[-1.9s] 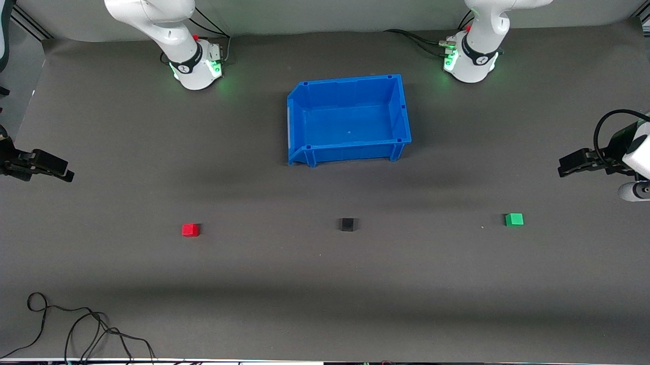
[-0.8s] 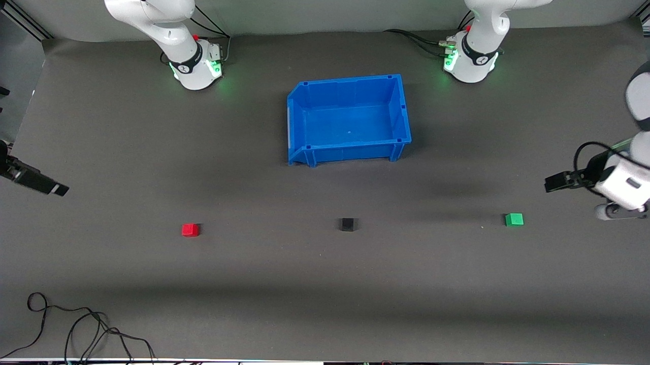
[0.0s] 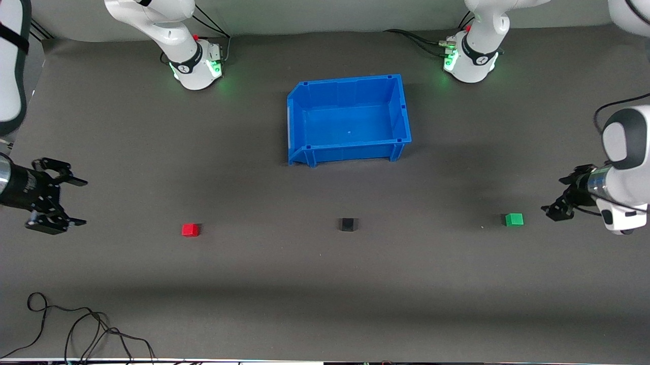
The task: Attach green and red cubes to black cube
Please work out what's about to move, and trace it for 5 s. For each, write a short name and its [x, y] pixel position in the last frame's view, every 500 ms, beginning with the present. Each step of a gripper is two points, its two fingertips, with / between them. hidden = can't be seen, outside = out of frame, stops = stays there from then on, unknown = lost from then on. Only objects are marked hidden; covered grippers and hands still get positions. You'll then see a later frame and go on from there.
red cube: [190, 230] [190, 230] [190, 230] [190, 230] [190, 230] [190, 230] [190, 231] [188, 232] [199, 239] [240, 246] [272, 239]
green cube: [514, 219] [514, 219] [514, 219] [513, 219] [513, 218] [513, 218] [502, 222] [460, 229] [419, 229] [397, 233] [385, 230]
robot's left gripper: [545, 210]/[560, 183] [538, 234]/[534, 206] [525, 233]/[517, 209] [516, 228]/[510, 205] [516, 225]/[512, 210] [518, 225]/[514, 211] [509, 230]/[507, 219] [464, 235]/[463, 224] [422, 235]/[422, 223] [399, 240]/[399, 229] [385, 238]/[385, 227]
robot's right gripper: [86, 186]/[84, 222] [123, 202]/[120, 236] [162, 214]/[161, 243] [177, 214]/[173, 241] [184, 217]/[180, 244] [187, 216]/[184, 242] [190, 221]/[188, 238] [189, 227]/[188, 238] [197, 234]/[196, 245] [243, 241]/[242, 254] [284, 242]/[282, 254]

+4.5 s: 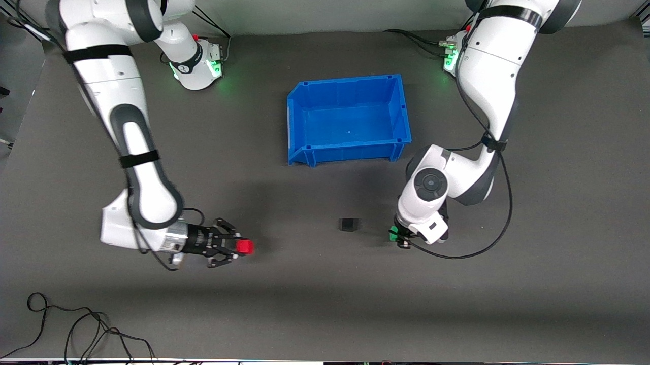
red cube: [244, 246] [274, 238] [304, 230] [324, 224] [328, 221] [332, 218] stops
green cube: [395, 233] [385, 230] [374, 226] [366, 223] [362, 222] [358, 220] stops
robot's left gripper: [398, 240]/[398, 229] [384, 238]/[383, 227] [376, 234]/[375, 223] [367, 231]/[366, 220] [362, 230]/[361, 219] [359, 229]/[358, 218] [359, 226]/[358, 215] [358, 228]/[358, 212] [359, 236]/[358, 209] [378, 246]/[375, 217] [426, 242]/[426, 209]
robot's right gripper: [247, 242]/[246, 254] [286, 241]/[284, 254] [313, 229]/[312, 241] [327, 219]/[327, 230] [331, 215]/[331, 226] [333, 213]/[334, 224] [333, 216]/[334, 227] [335, 217]/[335, 228] [336, 216]/[336, 227] [337, 214]/[338, 225] [335, 210]/[336, 235]

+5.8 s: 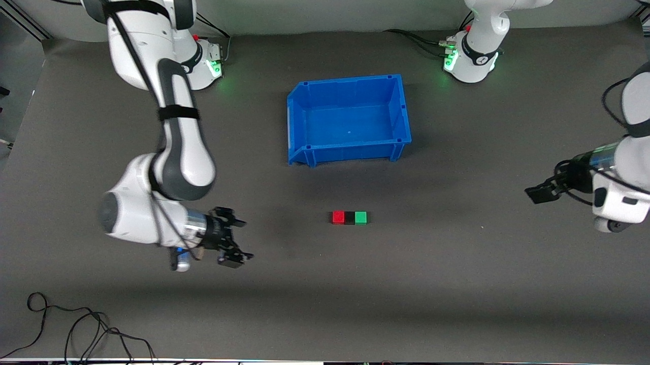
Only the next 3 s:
robot's left gripper: [530, 192]/[561, 172] [597, 163]/[637, 152] [577, 169]/[620, 164] [556, 164]/[598, 163] [559, 167]/[601, 165] [563, 167]/[605, 166] [566, 165]/[609, 164]
robot's right gripper: [243, 226]/[249, 256] [141, 212]/[160, 234] [70, 187]/[100, 204] [33, 171]/[68, 174] [39, 173]/[77, 173] stops

